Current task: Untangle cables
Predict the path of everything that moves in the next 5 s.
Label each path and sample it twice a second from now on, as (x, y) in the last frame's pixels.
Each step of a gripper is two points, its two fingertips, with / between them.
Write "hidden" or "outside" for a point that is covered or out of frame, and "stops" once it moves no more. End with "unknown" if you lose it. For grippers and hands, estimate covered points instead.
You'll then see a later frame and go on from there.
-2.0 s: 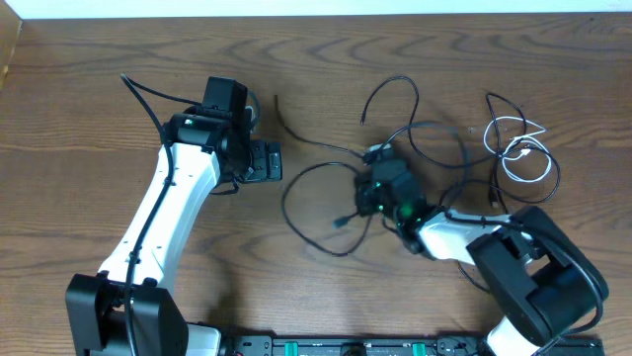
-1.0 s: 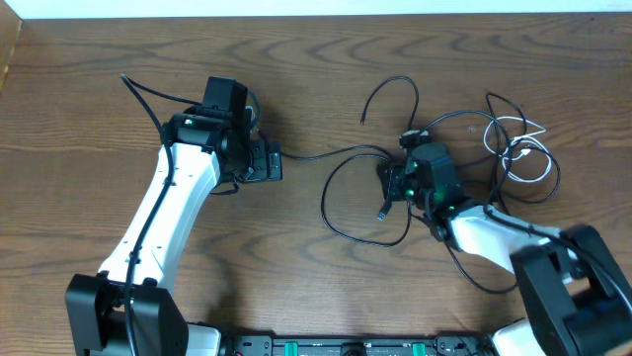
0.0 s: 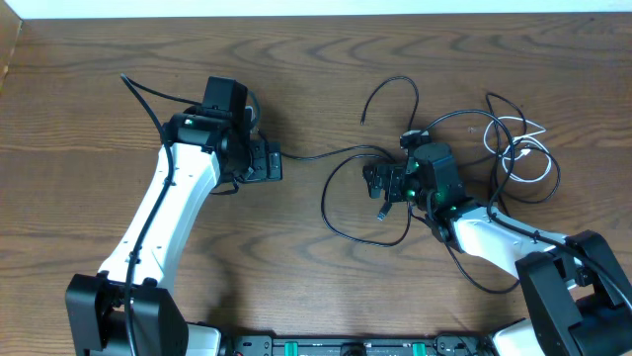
robot's right gripper: (365, 169)/(403, 167) (365, 169)/(403, 167) (374, 165)/(414, 161) (398, 179)/(441, 170) (412, 220)/(456, 213) (425, 262)/(470, 258) (442, 270)/(485, 254) (448, 235)/(489, 205) (434, 222)/(473, 192) (412, 225)/(449, 205) (413, 224)/(452, 206)

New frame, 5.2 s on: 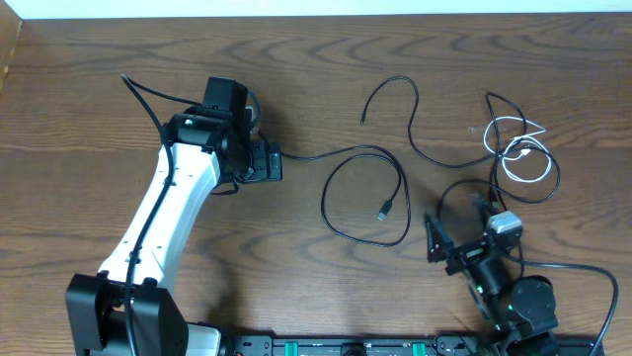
robot's left gripper: (230, 173)/(276, 169) (230, 173)/(276, 169) (230, 173)/(276, 169) (230, 173)/(276, 169) (230, 173)/(276, 169) (230, 173)/(276, 169) (230, 173)/(276, 169) (230, 173)/(276, 169) (226, 167)/(274, 164) (202, 160)/(257, 157) (202, 152)/(255, 149)
robot's right gripper: (428, 214)/(475, 199) (448, 206)/(503, 193) (450, 206)/(505, 193) (450, 206)/(505, 193) (450, 205)/(505, 194) (453, 202)/(507, 196) stops

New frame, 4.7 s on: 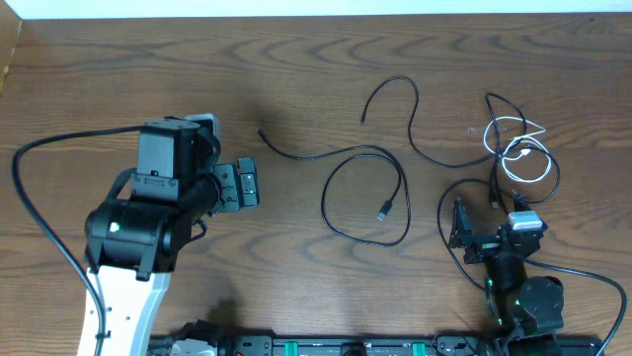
robot's left gripper: (199, 173)/(253, 170) (212, 148)/(262, 144) (226, 181)/(270, 179) (227, 211)/(269, 210) (223, 226)/(266, 224) (210, 203)/(257, 205) (196, 198)/(247, 203) stops

